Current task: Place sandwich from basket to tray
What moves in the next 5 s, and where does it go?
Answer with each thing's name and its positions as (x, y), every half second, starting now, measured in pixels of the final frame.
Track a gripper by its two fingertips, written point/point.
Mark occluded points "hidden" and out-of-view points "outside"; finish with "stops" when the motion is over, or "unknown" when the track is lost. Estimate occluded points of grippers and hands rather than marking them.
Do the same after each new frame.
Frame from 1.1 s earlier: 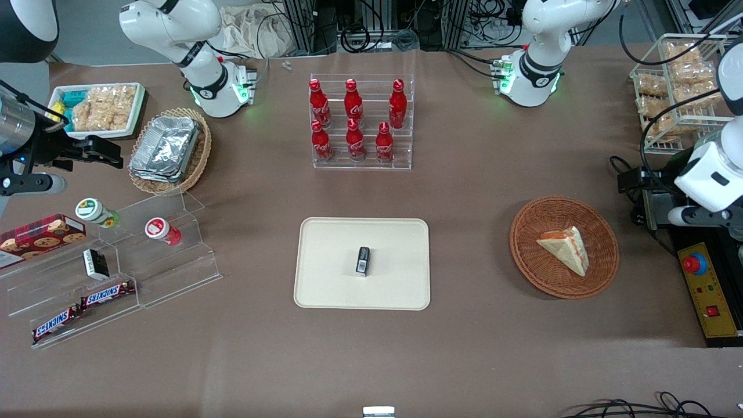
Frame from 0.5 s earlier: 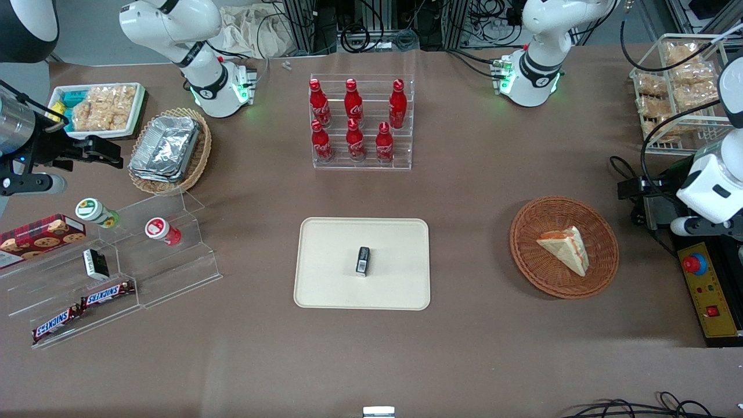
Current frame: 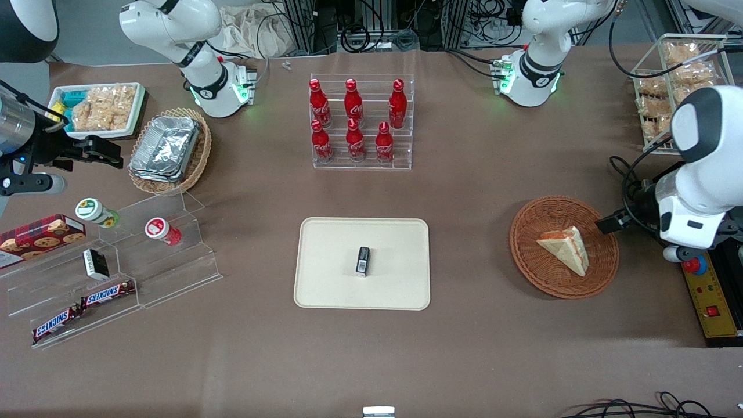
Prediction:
triangular sandwich: (565, 248) (565, 248) (565, 248) (565, 248) (565, 248) (569, 250) (593, 254) (562, 252) (489, 262) hidden hidden
gripper: (603, 232)/(635, 214) (592, 252)/(614, 227) (583, 260)/(600, 233) (571, 255)/(588, 229) (567, 255)/(582, 231) (572, 251)/(577, 242) (596, 254)/(600, 248) (578, 248)/(584, 242) (476, 263)/(482, 261) (422, 259)/(427, 258) (407, 251)/(419, 250)

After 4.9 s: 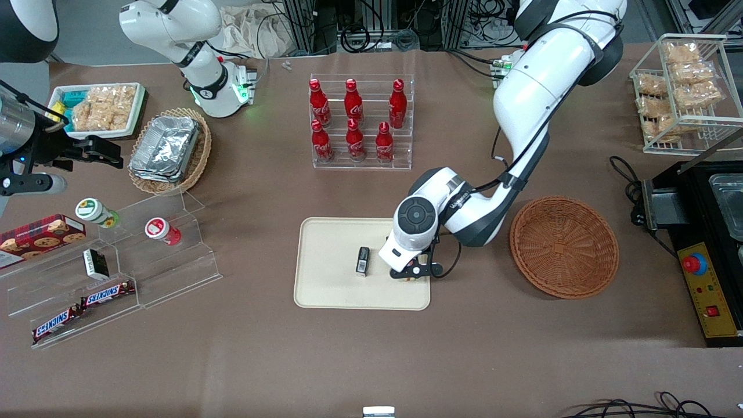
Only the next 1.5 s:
gripper: (408, 251)/(417, 250) (405, 259)/(437, 255) (468, 244)/(506, 232) (559, 202)/(600, 192)

